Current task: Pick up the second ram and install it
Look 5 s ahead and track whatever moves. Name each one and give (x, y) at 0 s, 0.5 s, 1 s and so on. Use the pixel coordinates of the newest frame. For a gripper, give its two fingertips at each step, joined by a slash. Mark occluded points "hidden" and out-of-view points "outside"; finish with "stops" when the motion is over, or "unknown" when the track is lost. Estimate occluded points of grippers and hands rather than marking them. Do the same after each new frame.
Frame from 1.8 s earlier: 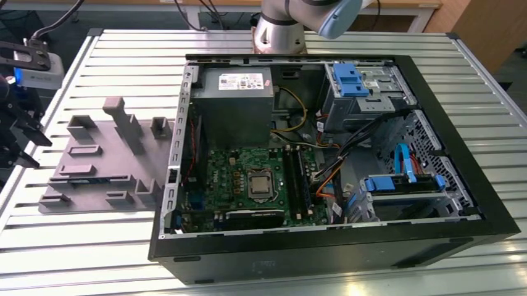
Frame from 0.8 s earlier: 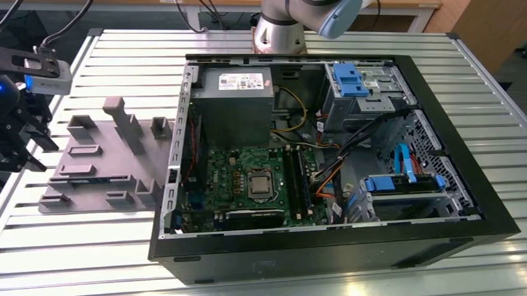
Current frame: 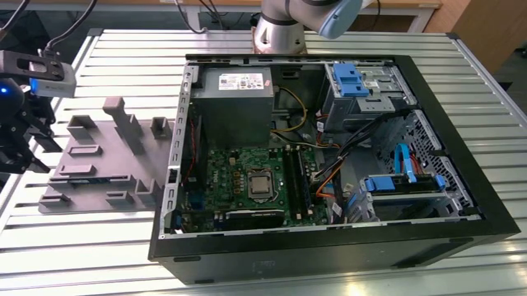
gripper: (58, 154)/(48, 173) (60, 156)/(50, 175) (62, 158)/(53, 177) (63, 159)/(53, 177) (64, 159)/(54, 178) (65, 160)/(56, 179) (67, 162)/(58, 181) (69, 163)/(60, 182) (71, 165)/(62, 183) (74, 166)/(65, 184) (76, 167)/(67, 185)

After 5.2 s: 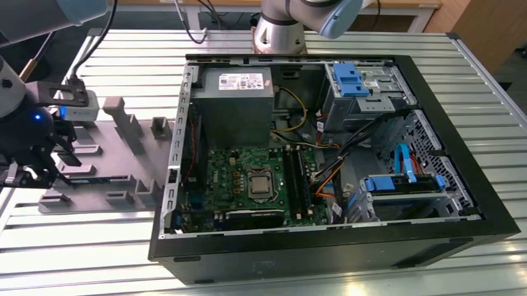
gripper: (77, 167)/(68, 186) (77, 168)/(68, 186) (78, 169)/(70, 187) (81, 171)/(73, 189) (82, 172)/(75, 189) (83, 175)/(77, 188) (83, 174)/(78, 187) (85, 174)/(80, 187) (86, 175)/(81, 188) stops

